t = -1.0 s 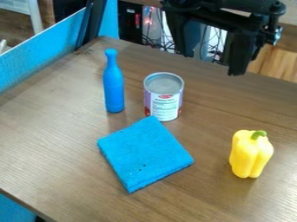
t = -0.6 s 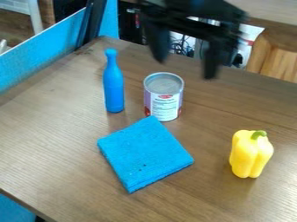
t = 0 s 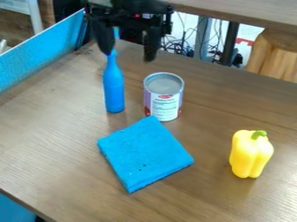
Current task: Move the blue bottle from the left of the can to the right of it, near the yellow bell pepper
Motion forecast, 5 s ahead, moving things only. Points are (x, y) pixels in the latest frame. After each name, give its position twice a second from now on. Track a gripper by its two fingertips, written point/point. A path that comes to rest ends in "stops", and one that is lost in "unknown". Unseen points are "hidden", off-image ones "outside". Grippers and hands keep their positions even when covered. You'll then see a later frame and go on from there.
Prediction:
blue bottle: (113, 83) (113, 83) (113, 83) (112, 83) (107, 83) (113, 63) (179, 41) (225, 76) (245, 99) (229, 104) (225, 105)
black robot gripper: (107, 54)/(149, 61) (108, 54)/(145, 61) (95, 51)/(131, 58) (88, 55)/(121, 61) (95, 65)/(112, 69) (101, 46)/(118, 49) (169, 17)/(187, 20) (218, 55)/(236, 60) (240, 80)/(258, 87) (224, 85)/(241, 93) (217, 81)/(240, 89)

